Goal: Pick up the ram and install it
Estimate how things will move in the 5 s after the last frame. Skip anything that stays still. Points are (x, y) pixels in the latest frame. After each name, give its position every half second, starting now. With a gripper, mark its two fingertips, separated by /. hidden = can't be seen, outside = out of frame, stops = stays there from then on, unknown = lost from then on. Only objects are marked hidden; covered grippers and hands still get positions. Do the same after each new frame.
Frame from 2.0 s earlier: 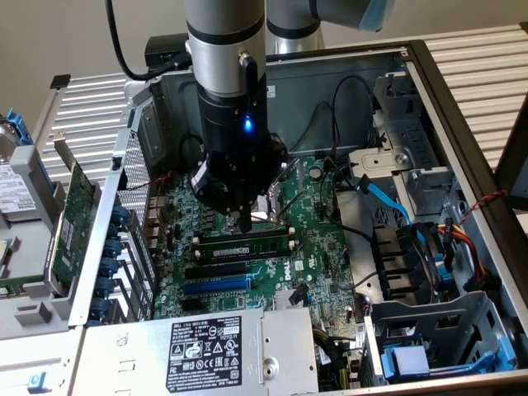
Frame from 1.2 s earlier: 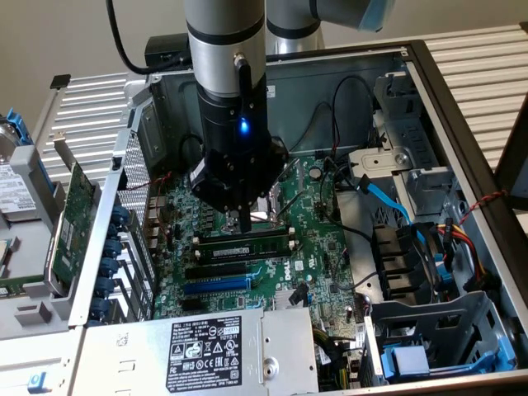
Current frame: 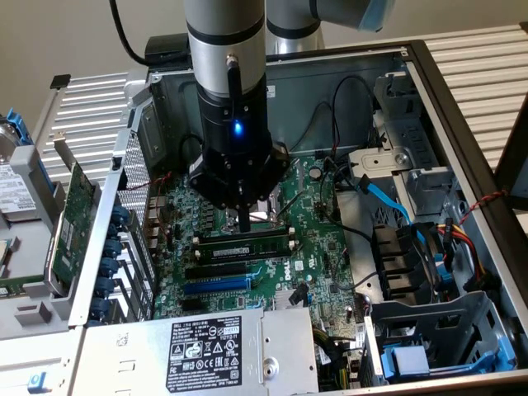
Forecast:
black two-finger gripper: (242, 232)/(248, 231) (242, 232)/(247, 231) (242, 232)/(247, 231) (250, 231)/(255, 231) (262, 231)/(267, 231) (269, 232)/(274, 232) (271, 236)/(276, 236) (271, 239)/(276, 239) stops

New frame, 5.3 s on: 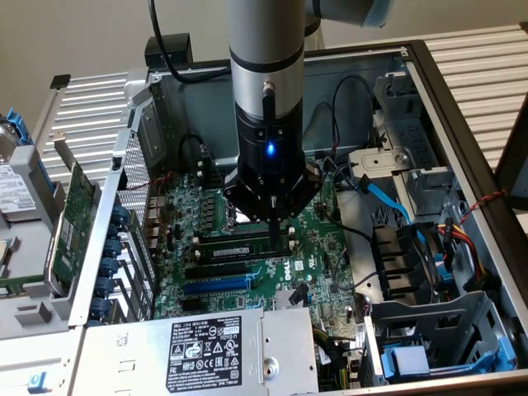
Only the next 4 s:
black two-finger gripper: (271, 242)/(276, 242) (271, 242)/(276, 242) (271, 243)/(276, 243) (271, 241)/(276, 241) (269, 233)/(274, 233) (263, 226)/(268, 226) (252, 223)/(258, 223) (245, 223)/(251, 223) (239, 224)/(245, 223)

